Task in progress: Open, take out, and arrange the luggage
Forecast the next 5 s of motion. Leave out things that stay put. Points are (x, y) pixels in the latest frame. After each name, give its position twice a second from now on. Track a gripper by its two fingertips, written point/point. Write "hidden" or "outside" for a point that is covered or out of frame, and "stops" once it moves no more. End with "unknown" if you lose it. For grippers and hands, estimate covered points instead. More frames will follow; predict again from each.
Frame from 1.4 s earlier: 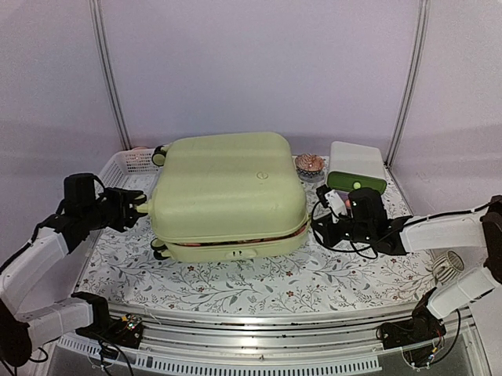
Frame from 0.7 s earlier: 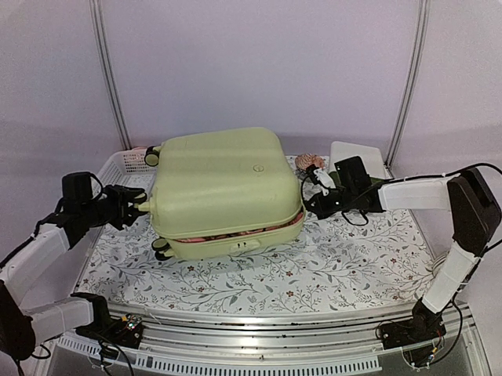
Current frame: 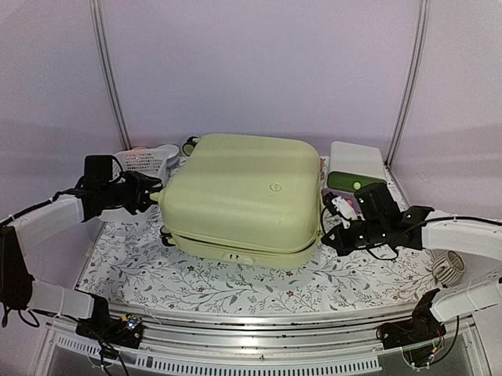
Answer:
pale green suitcase: (240, 201) (243, 204) (245, 208) (247, 211) (247, 211) (247, 211) (247, 211) (247, 210) (246, 210) (241, 213) (233, 215)
robot's left gripper: (156, 196)/(160, 182) (162, 177)/(167, 164) (152, 179)/(165, 159) (181, 186)/(194, 191) (266, 265)/(271, 280) (293, 270)/(300, 282) (287, 270)/(296, 281) (282, 270)/(291, 280) (278, 276)/(279, 278) (242, 286)/(243, 287) (234, 294)/(235, 295)
robot's right gripper: (323, 240)/(323, 239) (296, 274)/(297, 274) (305, 263)/(305, 263) (302, 261)/(303, 261) (302, 259)/(302, 259) (304, 259)/(305, 258) (308, 257)/(309, 256) (311, 254)/(312, 253) (323, 241)/(323, 241) (336, 224)/(337, 224) (327, 218)/(328, 218)

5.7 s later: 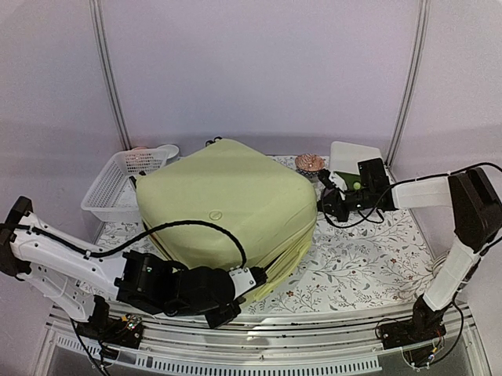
pale green suitcase: (225, 218) (226, 218) (228, 214) (230, 204) (231, 198) (231, 197) (231, 197) (231, 197) (232, 196) (235, 191) (239, 183)
robot's left gripper: (242, 302)/(243, 303) (252, 303)/(253, 304) (273, 293)/(274, 295) (311, 253)/(313, 254) (327, 205)/(342, 218) (246, 164)/(264, 172) (145, 205)/(155, 200) (154, 245)/(154, 245) (167, 230)/(167, 230) (172, 197)/(172, 197) (183, 152)/(183, 152)
robot's right gripper: (316, 206)/(316, 206) (310, 200)/(311, 197) (329, 183)/(341, 166) (348, 173)/(367, 168) (357, 181)/(378, 182) (340, 199)/(357, 197) (325, 206)/(340, 203) (311, 208)/(326, 203) (301, 211)/(315, 206) (293, 190)/(310, 179) (310, 186)/(332, 156)

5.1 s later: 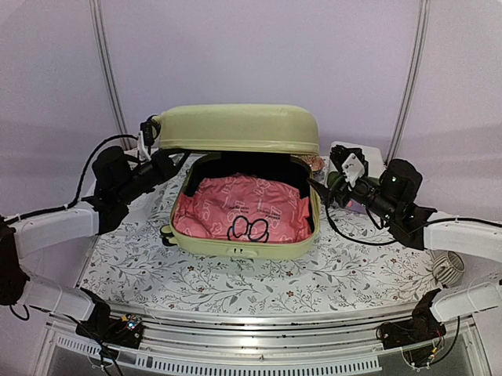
pale green suitcase: (240, 181) (242, 176) (243, 163) (243, 159) (243, 158) (244, 155) (245, 151) (245, 151) (245, 150) (245, 148) (244, 145)
pink printed cloth: (242, 209) (242, 209) (246, 207) (246, 207) (246, 207) (246, 207) (246, 207) (246, 207) (246, 207) (244, 202) (245, 198)
robot's left gripper: (189, 150)/(189, 150) (196, 143)/(196, 143) (178, 151)/(188, 150) (172, 148)/(193, 150) (170, 122)/(189, 124) (179, 103)/(179, 103) (184, 95)/(185, 95) (185, 93)/(186, 93) (189, 89)/(189, 89) (190, 86)/(190, 86) (186, 83)/(189, 84)
robot's right gripper: (308, 179)/(332, 150) (317, 130)/(319, 128) (319, 99)/(321, 98) (316, 90)/(318, 89) (316, 90)/(318, 89) (301, 97)/(321, 89) (284, 186)/(301, 163) (289, 256)/(290, 228) (283, 243)/(283, 239) (279, 237)/(279, 235) (283, 230)/(283, 228)

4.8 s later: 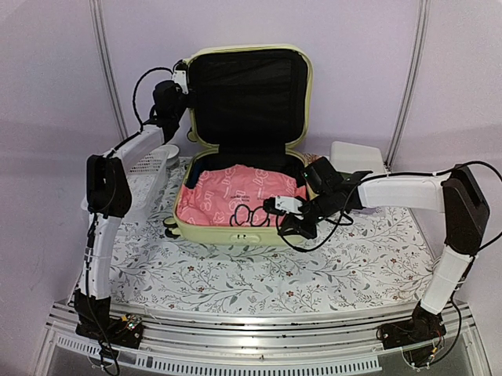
white plastic basket: (127, 186) (127, 186) (127, 186) (127, 186) (127, 186) (127, 186) (127, 186) (132, 194) (133, 206) (130, 211) (130, 211)
robot's left gripper: (188, 84)/(189, 84) (173, 79)/(194, 80) (160, 87)/(188, 87) (152, 139)/(178, 135) (130, 185)/(154, 175) (130, 184)/(155, 177) (147, 195)/(157, 194) (154, 210)/(158, 209) (153, 227)/(174, 225) (168, 192)/(186, 190) (199, 160)/(219, 164)
robot's right gripper: (281, 232)/(281, 229) (283, 230)/(283, 226) (289, 226)/(293, 207) (296, 186)/(315, 167) (330, 163)/(354, 163) (334, 177)/(357, 178) (333, 182)/(357, 182) (332, 186)/(354, 186) (329, 190)/(351, 190) (316, 191)/(335, 191) (304, 173)/(319, 171)

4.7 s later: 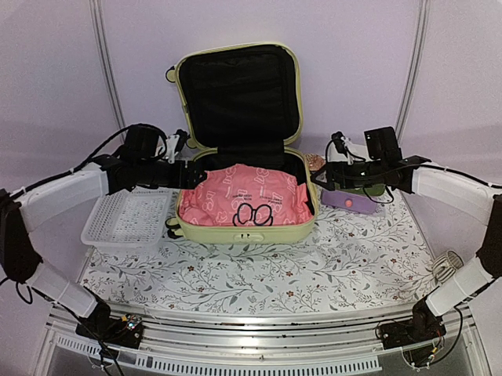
pink printed cloth: (246, 197) (246, 197) (246, 197) (246, 197) (246, 197) (250, 203) (252, 210) (251, 218) (249, 221) (246, 224) (243, 225)
robot's left gripper: (188, 176)/(207, 176) (202, 153)/(217, 158) (214, 151)/(224, 158) (234, 170)/(238, 174) (237, 176)/(237, 176) (255, 200)/(256, 202) (260, 240)/(260, 241) (257, 249)/(258, 250) (252, 252)/(252, 254) (243, 249)/(243, 250) (219, 226)/(238, 260)
robot's right gripper: (310, 180)/(329, 178) (303, 169)/(317, 165) (303, 173)/(317, 168) (306, 178)/(319, 173) (307, 181)/(321, 177) (298, 204)/(309, 185) (297, 222)/(301, 187) (299, 217)/(295, 180) (290, 219)/(277, 184) (292, 229)/(291, 227) (295, 229)/(295, 227)

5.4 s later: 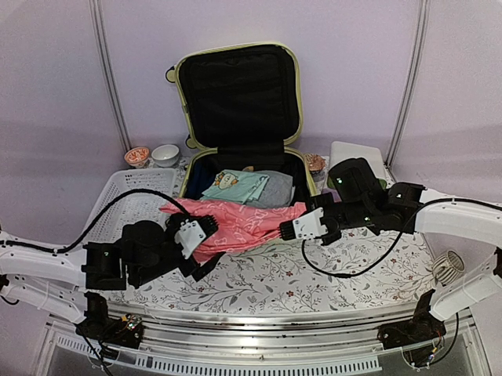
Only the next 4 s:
pink printed cloth: (238, 226) (238, 223) (240, 215) (244, 198) (248, 169) (245, 170) (246, 171) (252, 202) (243, 216)
robot's left gripper: (201, 219)/(223, 252) (200, 216)/(221, 249) (211, 197)/(222, 221) (214, 199)/(214, 199) (207, 134)/(207, 135) (206, 153)/(206, 154) (211, 137)/(211, 138) (224, 201)/(225, 204) (156, 154)/(184, 168)
robot's right gripper: (292, 227)/(292, 224) (291, 224)/(291, 222) (292, 223)/(291, 221) (292, 210)/(292, 208) (288, 137)/(289, 135) (294, 149)/(295, 146) (291, 137)/(292, 135) (298, 203)/(298, 201) (300, 206)/(300, 204)

